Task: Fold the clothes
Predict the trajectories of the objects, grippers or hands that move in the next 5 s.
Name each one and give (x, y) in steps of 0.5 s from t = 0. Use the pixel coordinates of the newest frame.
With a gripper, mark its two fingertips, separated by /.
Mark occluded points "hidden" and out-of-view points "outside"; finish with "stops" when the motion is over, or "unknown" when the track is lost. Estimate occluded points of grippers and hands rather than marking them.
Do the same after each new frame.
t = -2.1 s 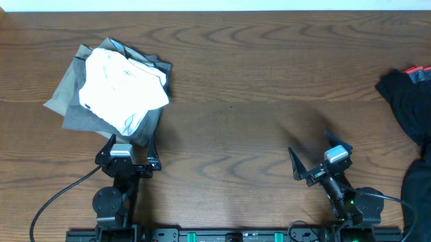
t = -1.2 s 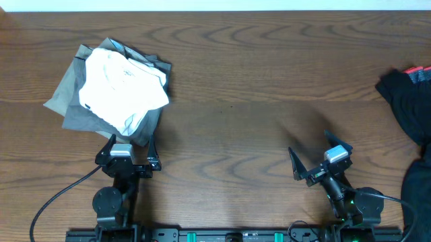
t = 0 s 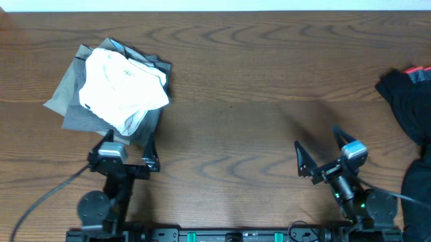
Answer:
dark leggings with red waistband: (418, 101) (418, 101) hidden (418, 101) (418, 101) (418, 101) (418, 101) (418, 101) (416, 100) (419, 90) (425, 68)
robot's left gripper: (112, 129)/(150, 131) (115, 102)/(152, 98) (126, 93)/(160, 89) stops
robot's right gripper: (298, 139)/(332, 125) (299, 99)/(331, 99) (331, 79)/(364, 89) (411, 69)/outside (404, 79)/(420, 97) (408, 92)/(408, 92) (409, 40)/(416, 46) (418, 62)/outside (417, 70)/(428, 84) (429, 59)/(429, 59) outside

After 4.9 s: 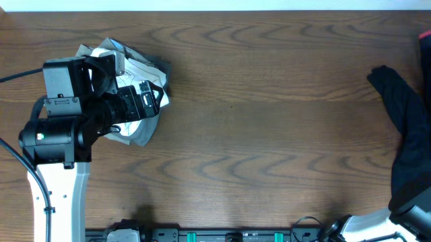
dark leggings with red waistband: (427, 77) (419, 44) (343, 59) (315, 96) (293, 126) (293, 126) (293, 126) (307, 125) (315, 125) stops
robot's left gripper: (127, 96)/(161, 91) (127, 95)/(161, 90) (125, 84)/(159, 81) (123, 80)/(158, 77) (130, 93)/(163, 88) (177, 99)/(207, 106) (194, 105)/(223, 114) (195, 106)/(223, 114) (196, 105)/(224, 113) (208, 109)/(235, 118) (218, 137)/(237, 144)
robot's right gripper: outside outside outside (235, 55)/(240, 55) (321, 52)/(337, 58) (367, 83)/(382, 94) (379, 91)/(396, 101) (428, 100)/(430, 100) outside (387, 62)/(398, 76) (352, 58)/(365, 69)

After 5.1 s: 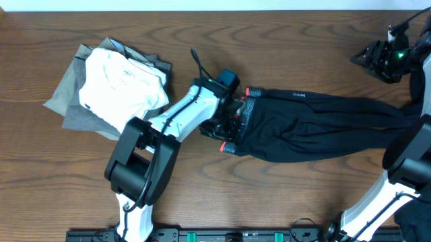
dark leggings with red waistband: (317, 124) (306, 120) (296, 115) (278, 121) (264, 125) (264, 126) (264, 126) (264, 125) (264, 124) (263, 122) (261, 118)
robot's left gripper: (221, 137)/(240, 145) (222, 152)/(223, 152) (180, 110)/(181, 110) (159, 118)/(160, 118) (139, 122)/(155, 122) (181, 93)/(199, 96) (192, 106)/(199, 108) (193, 83)/(203, 85) (179, 81)/(195, 85) (189, 94)/(194, 95) (187, 59)/(187, 59)
robot's right gripper: (352, 59)/(365, 70) (352, 60)/(365, 71) (353, 65)/(368, 76) (359, 75)/(379, 87) (357, 80)/(379, 92) (342, 77)/(365, 88) (341, 79)/(364, 90) stops

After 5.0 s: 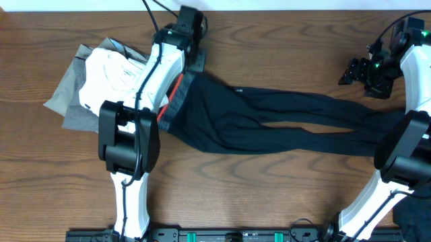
dark leggings with red waistband: (261, 118) (256, 111) (255, 111) (255, 111) (255, 111) (255, 111) (257, 110) stops
robot's left gripper: (187, 59)/(187, 59) (155, 59)/(159, 59) (140, 51)/(160, 51) (142, 61)/(163, 60) (142, 71)/(163, 71) (142, 71)/(163, 70) (142, 71)/(163, 70) (142, 67)/(164, 66) (140, 74)/(163, 74) (148, 107)/(170, 106) (160, 120)/(180, 120)
robot's right gripper: (340, 82)/(363, 93) (341, 78)/(370, 91) (365, 106)/(389, 121) (378, 114)/(381, 117) (377, 113)/(392, 129) (387, 129)/(390, 132) (397, 85)/(397, 85) (414, 67)/(417, 75) (386, 92)/(396, 110) (377, 117)/(393, 135) (366, 138)/(382, 153)

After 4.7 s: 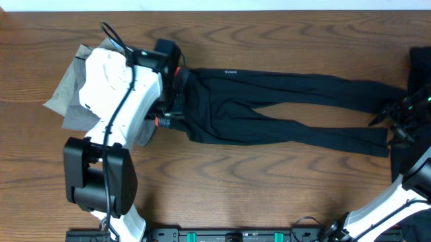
robot's left gripper: (157, 118)/(178, 118) (160, 119)/(180, 119) (161, 117)/(181, 117) (161, 117)/(181, 117) (161, 117)/(181, 117) (161, 117)/(181, 117) (160, 118)/(181, 118) (160, 118)/(181, 118) (161, 116)/(181, 117) (157, 127)/(177, 129) (161, 143)/(162, 143)
robot's right gripper: (370, 127)/(387, 144) (367, 140)/(385, 156) (376, 141)/(397, 158) (380, 154)/(381, 155) (384, 133)/(401, 150) (375, 141)/(390, 158) (375, 159)/(375, 159) (394, 145)/(396, 147) (397, 140)/(400, 144) (380, 128)/(393, 148) (377, 127)/(389, 146)

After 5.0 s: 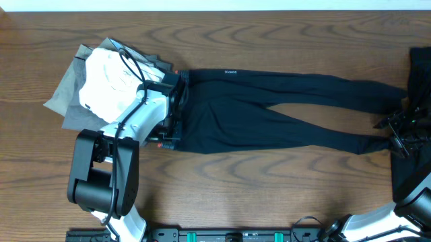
dark leggings with red waistband: (255, 110) (252, 112) (248, 113) (248, 113) (248, 113) (255, 110) (261, 108) (260, 113) (260, 114) (260, 115) (263, 119)
robot's left gripper: (161, 143)/(162, 143) (134, 131)/(135, 131) (131, 131)/(132, 131) (132, 130)/(133, 129) (132, 129)/(133, 129) (132, 129)/(133, 129) (133, 129)/(134, 129) (133, 129)/(134, 129) (133, 128)/(134, 128) (133, 128)/(134, 128) (132, 133)/(133, 133)
robot's right gripper: (377, 127)/(389, 146) (387, 116)/(387, 116) (367, 114)/(376, 131) (350, 122)/(357, 129) (357, 123)/(369, 138) (359, 133)/(359, 133) (408, 110)/(408, 110) (397, 104)/(408, 123) (370, 137)/(381, 155) (372, 153)/(372, 153) (417, 155)/(417, 155)

